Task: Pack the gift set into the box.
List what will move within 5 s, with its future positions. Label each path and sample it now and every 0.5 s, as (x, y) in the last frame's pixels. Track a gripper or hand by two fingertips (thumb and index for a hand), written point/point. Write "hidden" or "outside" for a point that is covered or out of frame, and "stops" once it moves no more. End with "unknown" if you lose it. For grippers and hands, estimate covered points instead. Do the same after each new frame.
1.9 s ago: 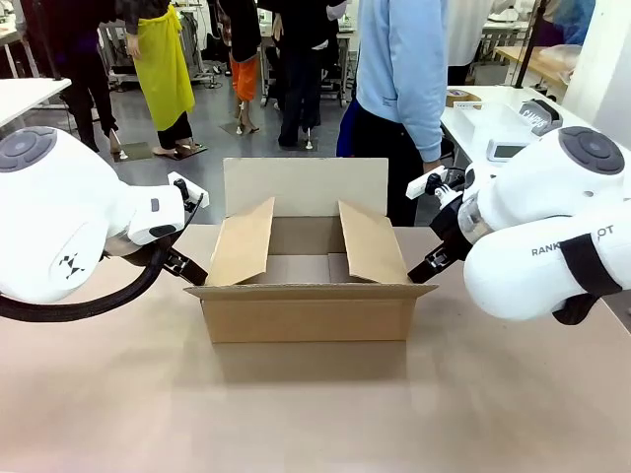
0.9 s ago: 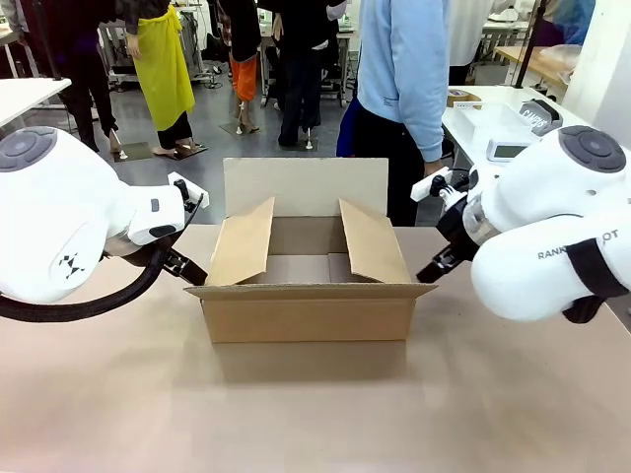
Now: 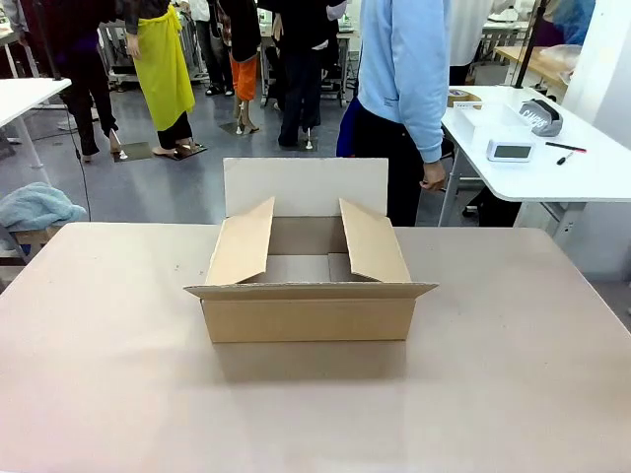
gray zippered pouch: (540, 117) (540, 117) (542, 118) (524, 116) (492, 113) hidden hidden hidden hidden hidden hidden
hand on the left: (441, 184)/(431, 189) (439, 186)/(428, 191) (435, 188)/(424, 193) (436, 189)/(425, 194) (439, 188)/(429, 193) (438, 187)/(428, 192) (431, 188)/(422, 193) (422, 192)/(411, 197) (423, 193)/(412, 198) (435, 185)/(425, 191) (436, 184)/(426, 190)
hand on the right: outside (483, 89)/(498, 90) (525, 103)/(535, 100) (522, 107)/(530, 102) (490, 104)/(498, 98) (476, 104)/(486, 102) (503, 97)/(516, 99) (547, 110)/(562, 110) (546, 107)/(562, 108) (492, 100)/(505, 101) (488, 106)/(499, 108)
robot's left gripper: outside outside outside (123, 170)/(101, 178) (178, 170)/(151, 173) (254, 201)/(211, 203) (287, 216)/(238, 215) (288, 222)/(240, 219) (291, 234)/(245, 230) (276, 228)/(229, 220) (244, 204)/(196, 197)
robot's right gripper: outside outside outside (518, 166)/(494, 159) (472, 165)/(447, 168) (396, 177)/(396, 199) (386, 197)/(388, 221) (387, 189)/(391, 214) stops

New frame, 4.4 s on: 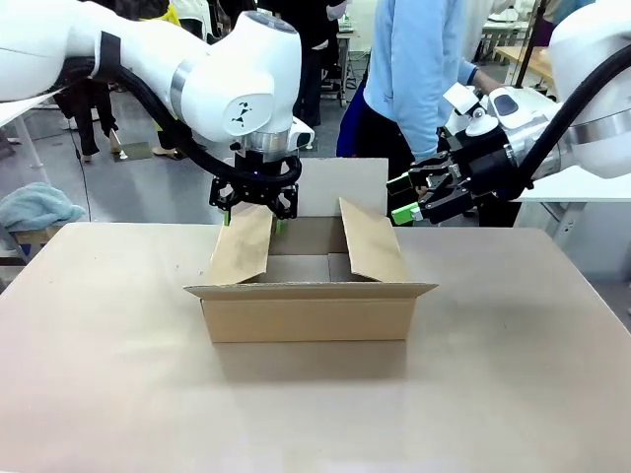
hand on the left: (434, 185)/(424, 191) (438, 182)/(428, 188) (428, 190)/(417, 196) (413, 189)/(404, 197) outside (444, 184)/(434, 190) (435, 187)/(425, 192) stops
hand on the right: (495, 99)/(509, 100) (482, 107)/(492, 108) (514, 102)/(529, 106) outside outside outside (502, 106)/(511, 112) outside outside outside outside
robot's left gripper: (277, 232)/(231, 224) (253, 208)/(205, 200) (208, 194)/(157, 193) (178, 212)/(134, 224) (175, 216)/(134, 231) stops
robot's right gripper: (388, 191)/(393, 217) (388, 192)/(393, 217) (388, 192)/(393, 217) (389, 192)/(394, 217) (389, 192)/(394, 217) (355, 208)/(345, 230) (368, 219)/(327, 237) (367, 238)/(317, 253) (359, 245)/(307, 255) (356, 241)/(309, 250) (372, 234)/(326, 245)

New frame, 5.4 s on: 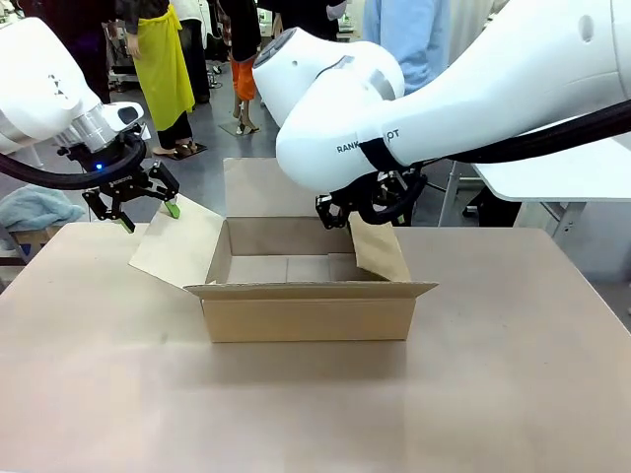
white plastic basket: hidden (476, 124) hidden hidden hidden (444, 143) (428, 129) (366, 108) (320, 182) (311, 248) (309, 264)
gray zippered pouch: hidden hidden hidden hidden hidden (442, 132) (423, 118) (360, 91) (311, 165) (301, 237) (301, 259)
white digital clock: hidden hidden hidden hidden hidden hidden (444, 126) (392, 114) (346, 192) (336, 264) (332, 284)
hand on the left: outside outside outside (445, 99)/(447, 116) (426, 109)/(431, 130) (412, 120)/(415, 141) (387, 100)/(384, 127) (306, 68)/(293, 88) (249, 145)/(230, 161) (247, 199)/(231, 227) (258, 184)/(246, 224)
hand on the right: outside (492, 144)/(503, 145) outside outside outside outside outside (415, 68)/(422, 94) (395, 142)/(406, 167) (386, 194)/(392, 229) (392, 195)/(391, 235)
robot's right gripper: (402, 220)/(356, 233) (435, 200)/(387, 214) (487, 219)/(434, 222) (493, 266)/(441, 262) (492, 255)/(439, 252) stops

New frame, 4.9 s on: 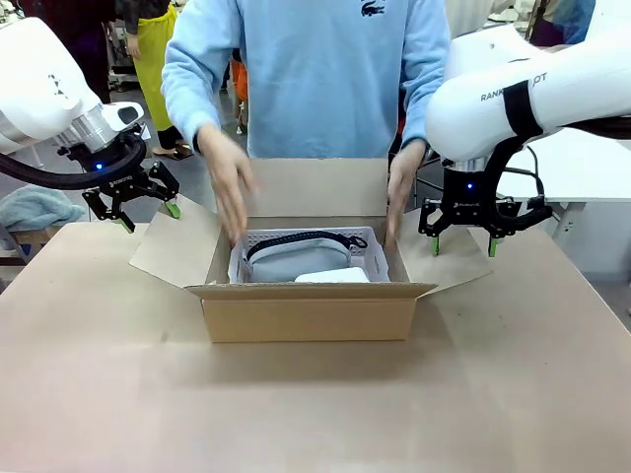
brown cardboard box: (310, 276) (310, 276) (310, 276) (310, 276) (310, 276) (310, 276) (310, 276) (310, 276) (310, 276) (312, 280) (315, 288)
hand on the left: (255, 190)/(244, 235) (267, 161)/(258, 181) outside outside outside (219, 186)/(217, 204) (180, 168)/(194, 204) (241, 204)/(259, 237) (234, 230)/(233, 273) (252, 244)/(228, 285) (270, 237)/(239, 265)
hand on the right: (391, 198)/(388, 246) (393, 182)/(399, 191) (391, 199)/(394, 209) (395, 202)/(399, 212) (398, 205)/(403, 215) (402, 199)/(407, 214) (415, 182)/(416, 217) (394, 188)/(374, 232) (378, 212)/(360, 225) (371, 240)/(362, 240) (369, 260)/(381, 275)
robot's left gripper: (176, 216)/(134, 230) (176, 216)/(134, 230) (112, 133)/(91, 170) (29, 133)/(47, 188) outside/(18, 158) (5, 109)/(26, 168) stops
robot's right gripper: (492, 256)/(439, 252) (491, 256)/(439, 253) (523, 192)/(476, 175) (564, 220)/(550, 183) (561, 192)/(538, 156) stops

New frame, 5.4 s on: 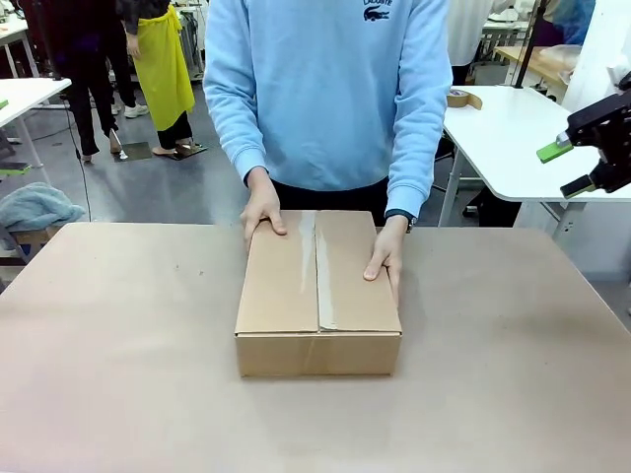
hand on the left: (284, 233)/(247, 249) (283, 234)/(246, 249) (283, 234)/(246, 249) (284, 234)/(246, 249) (284, 234)/(246, 249) (285, 235)/(246, 249) (285, 235)/(246, 249) (284, 235)/(246, 249) (284, 235)/(246, 248) (283, 231)/(247, 244) (294, 217)/(267, 227)
hand on the right: (368, 277)/(396, 304) (359, 245)/(385, 268) (355, 228)/(382, 251) (356, 228)/(382, 251) (356, 228)/(382, 251) (356, 229)/(382, 251) (356, 229)/(381, 251) (356, 229)/(381, 251) (356, 229)/(381, 250) (357, 226)/(380, 246) (372, 210)/(388, 219)
robot's left gripper: (5, 109)/(26, 168) (5, 109)/(26, 168) (143, 147)/(162, 195) (200, 219)/(217, 220) (200, 192)/(210, 184) (224, 215)/(234, 191) (271, 273)/(278, 234) (277, 288)/(285, 253) stops
robot's right gripper: (564, 194)/(541, 159) (564, 194)/(541, 159) (422, 181)/(399, 173) (372, 171)/(373, 195) (360, 189)/(382, 222) (351, 197)/(370, 234) (334, 243)/(346, 283) (351, 248)/(359, 285) stops

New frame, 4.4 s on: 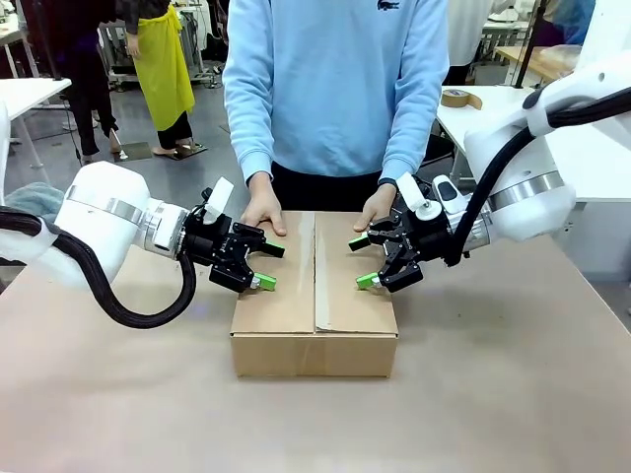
brown packing tape roll: (456, 99) (456, 99) (456, 99) (462, 94) (467, 89) (439, 101) (367, 142) (339, 152) (330, 160) (323, 170) (321, 172)
hand on the left: (284, 235)/(246, 248) (280, 219)/(249, 228) (349, 211)/(339, 223) (387, 167)/(381, 181) (426, 123)/(423, 139) (434, 103)/(434, 120) (352, 128)/(356, 138) (324, 161)/(313, 173) (319, 244)/(307, 255) (317, 339)/(308, 348) (340, 350)/(318, 362)
hand on the right: (356, 229)/(381, 250) (361, 217)/(379, 227) (417, 181)/(426, 187) (436, 142)/(449, 143) (455, 102)/(472, 99) (437, 86)/(455, 91) (367, 117)/(381, 139) (342, 122)/(353, 147) (330, 138)/(344, 161) (320, 159)/(336, 178) (317, 164)/(334, 182)

